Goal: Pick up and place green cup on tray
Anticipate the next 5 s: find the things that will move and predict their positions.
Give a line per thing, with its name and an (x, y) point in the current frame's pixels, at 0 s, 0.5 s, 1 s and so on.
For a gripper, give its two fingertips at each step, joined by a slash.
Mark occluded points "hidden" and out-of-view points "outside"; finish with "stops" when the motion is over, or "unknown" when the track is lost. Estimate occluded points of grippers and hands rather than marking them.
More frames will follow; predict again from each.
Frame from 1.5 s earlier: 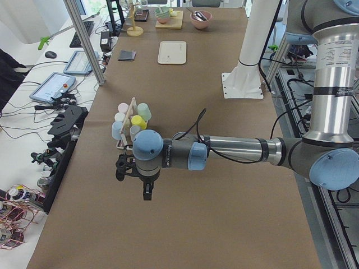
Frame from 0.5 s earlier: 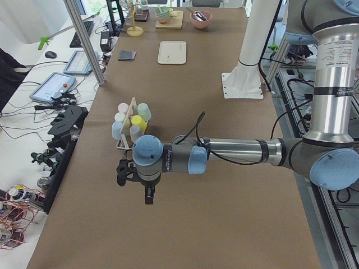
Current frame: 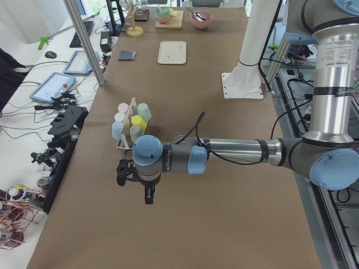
robot's left gripper: (150, 198)/(152, 177) (150, 198)/(152, 177) (150, 198)/(152, 177) (150, 197)/(151, 176) (149, 182)/(149, 161) (156, 148)/(154, 131) (165, 126)/(164, 111) (174, 107)/(176, 93) (171, 99)/(182, 90) (164, 98)/(178, 102) (158, 90)/(169, 102)
robot's right gripper: (183, 2)/outside (182, 2)/outside (182, 2)/outside (181, 2)/outside (181, 2)/outside (179, 4)/outside (174, 12)/(175, 8) (171, 27)/(172, 23) (169, 35)/(170, 31) (170, 39)/(171, 35) (170, 41)/(170, 38)

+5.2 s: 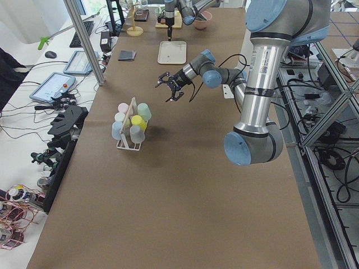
cream rectangular tray: (172, 53) (172, 53) (172, 53) (172, 53) (172, 53) (172, 53) (171, 54) (170, 55) (167, 59) (161, 67) (165, 75)
robot's left gripper: (156, 89)/(165, 102) (155, 92)/(162, 105) (156, 100)/(163, 112) (154, 104)/(160, 116) (152, 103)/(157, 114) (149, 104)/(154, 115) (145, 105)/(150, 115) (143, 106)/(147, 116) (141, 107)/(145, 117) (140, 107)/(144, 117) (138, 108)/(141, 116)
robot's right gripper: (170, 42)/(171, 39) (171, 43)/(172, 41) (172, 43)/(172, 41) (172, 43)/(172, 42) (172, 44)/(172, 42) (172, 44)/(172, 42) (172, 43)/(172, 43) (170, 44)/(170, 44) (168, 48)/(168, 48) (164, 56)/(164, 56) (164, 63)/(164, 63)

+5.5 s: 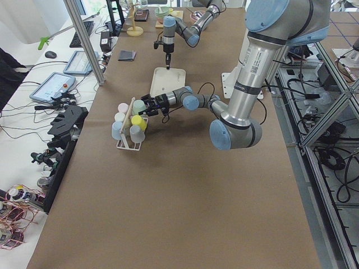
green cup: (139, 108) (140, 100) (141, 93) (142, 83) (146, 74) (155, 69) (164, 64) (168, 65) (170, 69) (172, 72) (172, 73)
robot's left gripper: (135, 106)/(138, 114) (136, 103)/(139, 111) (138, 93)/(140, 102) (138, 77)/(140, 88) (141, 69)/(145, 79) (151, 65)/(159, 69) (159, 65)/(168, 64) (167, 70)/(175, 67) (171, 73)/(179, 70) (169, 75)/(177, 72) (168, 75)/(176, 73)
robot's right gripper: (168, 70)/(168, 70) (171, 71)/(171, 71) (171, 71)/(171, 70) (171, 71)/(171, 70) (167, 65)/(168, 61) (160, 45)/(161, 40) (170, 25)/(169, 19) (183, 11)/(182, 5) (190, 5)/outside stops

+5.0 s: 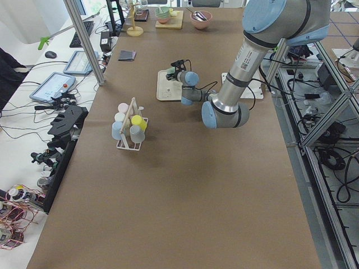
robot's left gripper: (168, 75)/(176, 72) (168, 74)/(176, 71) (167, 73)/(177, 70) (167, 65)/(178, 61) (163, 51)/(174, 48) (143, 48)/(153, 46) (121, 73)/(131, 70) (113, 116)/(118, 102) (136, 170)/(138, 151) (149, 199)/(152, 179) (146, 199)/(149, 178)

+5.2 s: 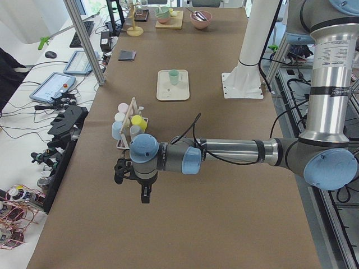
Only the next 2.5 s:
robot's left gripper: (147, 198)/(150, 177) (154, 202)/(156, 181) stops

